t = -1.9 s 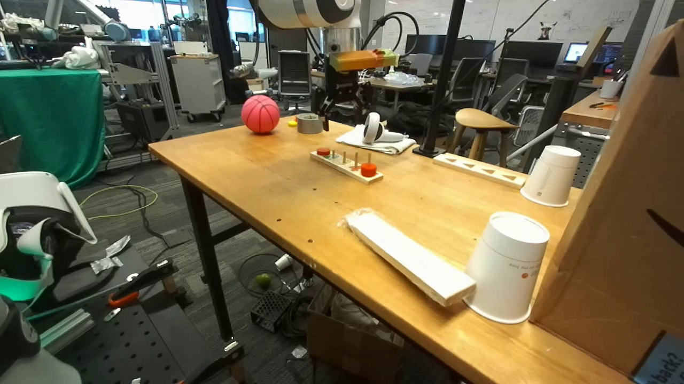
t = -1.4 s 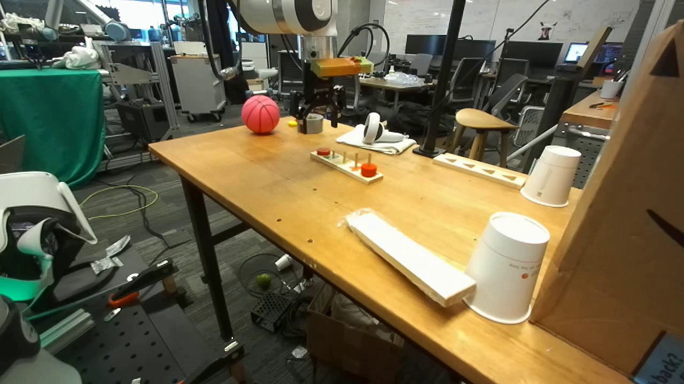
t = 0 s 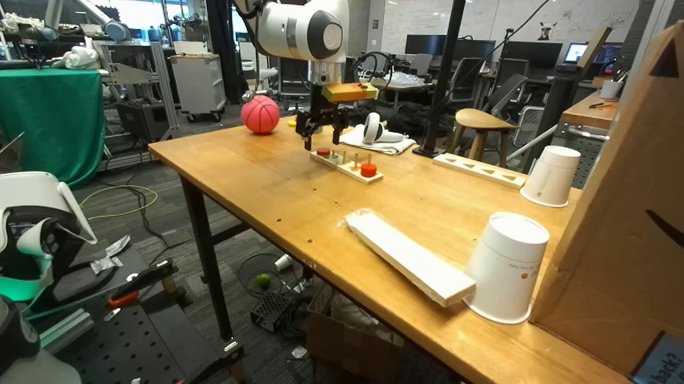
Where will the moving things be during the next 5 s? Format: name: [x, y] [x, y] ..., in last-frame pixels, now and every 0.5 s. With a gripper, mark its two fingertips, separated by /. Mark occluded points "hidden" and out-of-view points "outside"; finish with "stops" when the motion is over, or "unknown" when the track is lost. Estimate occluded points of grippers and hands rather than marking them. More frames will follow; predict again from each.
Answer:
orange ring: [323, 151] [323, 151] [323, 151] [323, 151] [324, 151] [325, 151] [334, 145] [353, 135] [369, 134] [371, 140] [372, 146]
gripper: [335, 144]/[309, 150] [336, 144]/[310, 150] [336, 145]/[310, 151] [335, 148]/[310, 154] [329, 150]/[317, 153] [328, 150]/[318, 153] [337, 145]/[326, 148] [361, 134]/[348, 137] [375, 130]/[361, 133] [372, 136]/[356, 138] [379, 148]/[363, 149]

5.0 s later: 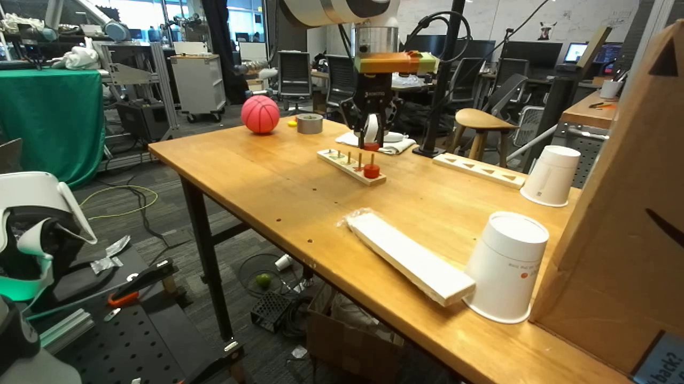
orange ring: [372, 146] [374, 145] [372, 149] [371, 152] [371, 152] [372, 152] [372, 154] [372, 159] [372, 164] stops
gripper: [379, 148]/[363, 149] [382, 146]/[366, 148] [380, 150]/[364, 152] [378, 153]/[362, 154] [379, 152]/[362, 154] [379, 152]/[363, 154] [381, 154]/[365, 156] [380, 160]/[364, 162] [384, 131]/[355, 139] [371, 124]/[339, 132] unknown

